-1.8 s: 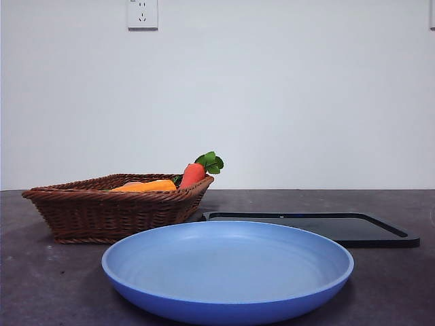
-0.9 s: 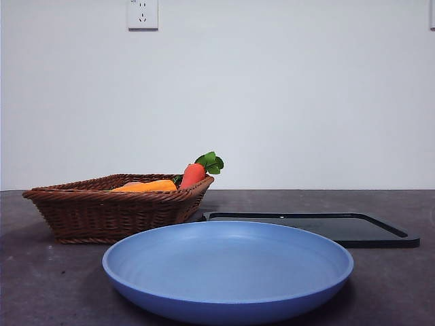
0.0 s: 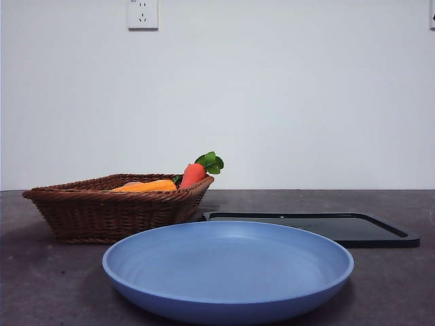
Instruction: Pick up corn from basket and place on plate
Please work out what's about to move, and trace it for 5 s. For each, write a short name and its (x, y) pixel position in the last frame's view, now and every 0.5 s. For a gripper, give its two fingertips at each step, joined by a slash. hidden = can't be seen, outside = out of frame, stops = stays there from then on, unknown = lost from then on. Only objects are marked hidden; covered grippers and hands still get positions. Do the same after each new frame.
blue plate: (228, 272) (228, 272) (228, 272) (226, 272) (233, 255) (281, 171) (319, 93) (333, 77) (338, 84) (312, 115) (255, 160)
orange corn cob: (143, 190) (143, 190) (143, 190) (143, 190) (143, 190) (143, 190) (143, 190) (143, 190) (144, 191) (146, 123) (197, 83)
left gripper: outside outside outside outside outside (85, 78)/(44, 105) (140, 155)/(103, 162) (154, 194)/(121, 194) (146, 199)/(122, 197) (151, 131)/(128, 131) (207, 85)/(183, 101)
right gripper: outside outside (310, 190)/(345, 210) (299, 245)/(326, 253) (316, 234)/(324, 235) (358, 147)/(366, 150) (396, 82)/(405, 87) (413, 68)/(421, 73) (418, 71)/(426, 77) (390, 102)/(397, 107) (331, 161)/(338, 164)

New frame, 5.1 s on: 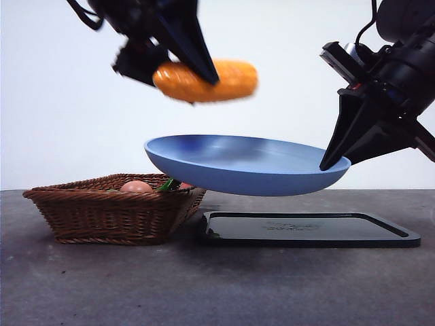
blue plate: (247, 165) (253, 171) (262, 162) (295, 173) (302, 202) (302, 215) stops
orange corn cob: (205, 81) (226, 142) (261, 151) (299, 167) (304, 195) (304, 208) stops
left gripper: (216, 82)/(192, 101) (239, 144)/(208, 154) (252, 81)/(223, 104) (251, 11)/(223, 23) (250, 0)/(221, 8) (249, 0)/(221, 9) (248, 0)/(220, 10) (248, 0)/(220, 6) outside outside outside
right gripper: (323, 169)/(330, 172) (327, 170)/(334, 172) (339, 163)/(345, 168) (360, 177)/(366, 182) (362, 205)/(368, 208) (356, 198)/(373, 208) (368, 111)/(393, 129) (401, 58)/(419, 70) (412, 77)/(423, 83) (396, 81)/(406, 86) (377, 69)/(386, 75)

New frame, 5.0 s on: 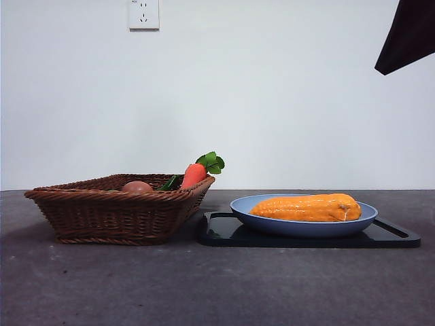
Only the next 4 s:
right gripper: (376, 69)/(385, 74) (360, 54)/(368, 60) (357, 50)/(364, 56) (357, 50)/(364, 56) (357, 50)/(364, 56) outside outside outside outside

